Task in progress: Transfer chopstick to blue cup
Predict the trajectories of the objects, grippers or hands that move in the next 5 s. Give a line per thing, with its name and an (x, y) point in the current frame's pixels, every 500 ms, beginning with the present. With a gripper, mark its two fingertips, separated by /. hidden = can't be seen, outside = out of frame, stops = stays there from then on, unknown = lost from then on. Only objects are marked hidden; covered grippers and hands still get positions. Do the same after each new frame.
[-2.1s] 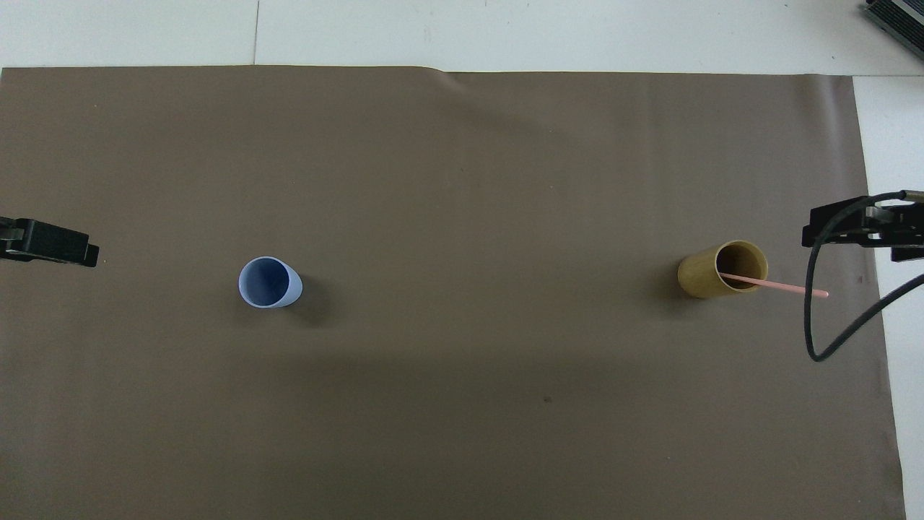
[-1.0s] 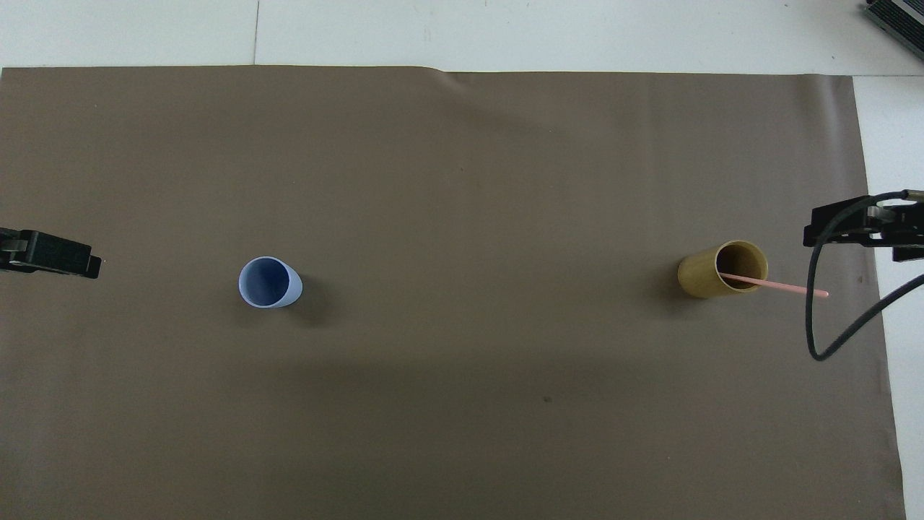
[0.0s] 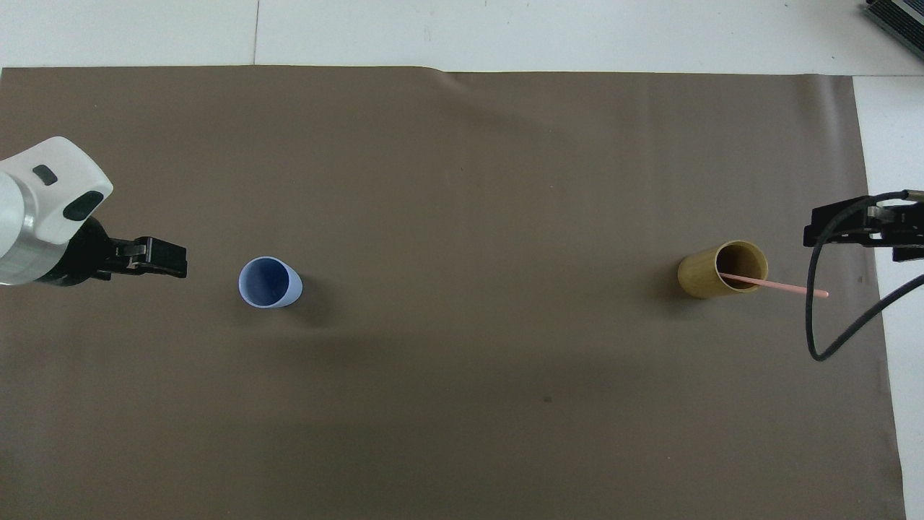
blue cup: (270, 283) (270, 283) (270, 283) (269, 280) (266, 261) (319, 258) (423, 283) (474, 297) stops
robot's left gripper: (183, 266)/(113, 270) (232, 272)/(172, 283) (266, 279)/(211, 290) (265, 286)/(240, 291) (239, 264)/(236, 264) (335, 274)/(332, 274) (440, 299)/(438, 300) (451, 302)/(448, 302) stops

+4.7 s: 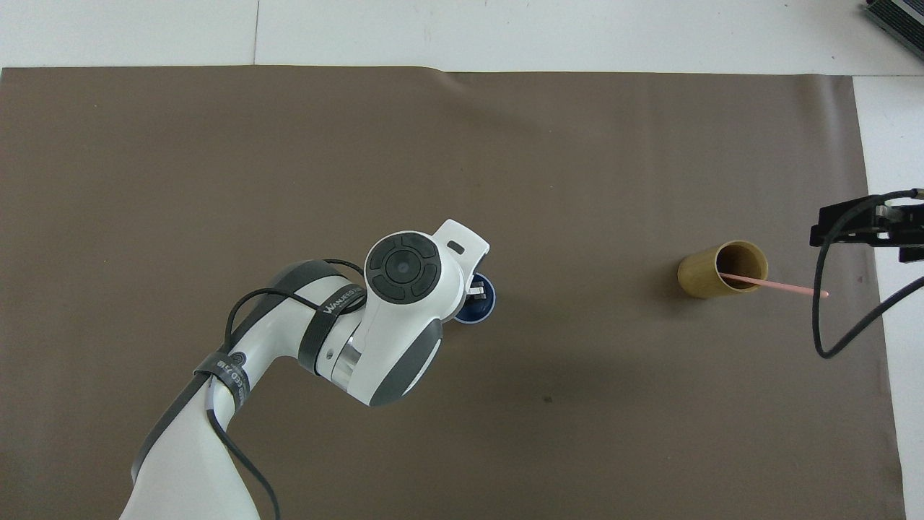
robot's left gripper: (448, 301)/(445, 302) (454, 298)/(431, 303) (414, 274)/(354, 286) (286, 273)/(220, 280) (168, 272)/(98, 275) (95, 263)/(11, 265) (89, 265)/(4, 267) (77, 262)/outside stops
robot's right gripper: (902, 251)/(818, 236) (902, 251)/(818, 236) (900, 252)/(816, 237) (893, 269)/(815, 257) (862, 289)/(796, 285) (828, 309)/(791, 307) (822, 293)/(799, 290) (825, 289)/(800, 286) (833, 282)/(810, 281) (813, 275)/(809, 274) (822, 264)/(817, 264)

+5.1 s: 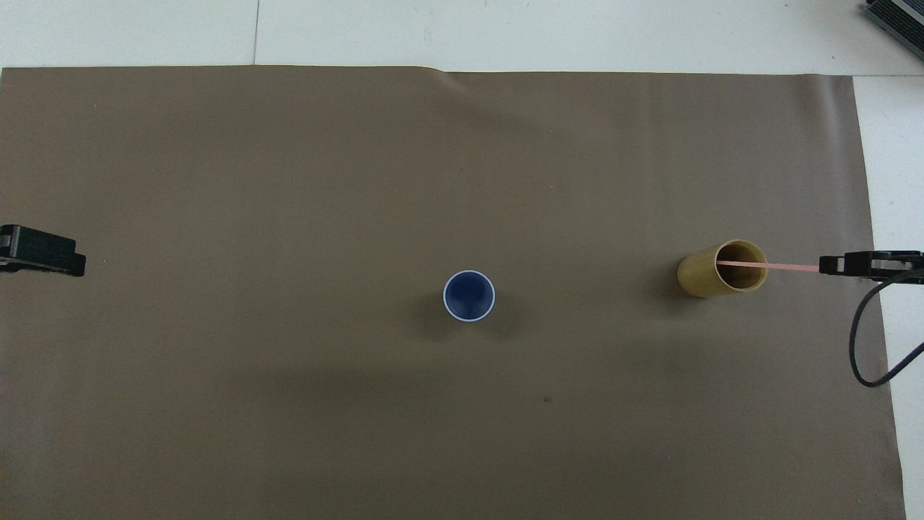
pink chopstick: (767, 266) (763, 267) (623, 291) (544, 304) (513, 308) (485, 314) (483, 319) stops
robot's right gripper: (828, 265)/(824, 264) (781, 267)/(773, 267) (620, 292)/(613, 291) (534, 314)/(527, 313) (524, 309)/(517, 309) (529, 308)/(510, 306) (607, 288)/(543, 280) (732, 298)/(654, 283) (762, 286)/(680, 273) (837, 250)/(750, 240) (860, 254)/(773, 245)

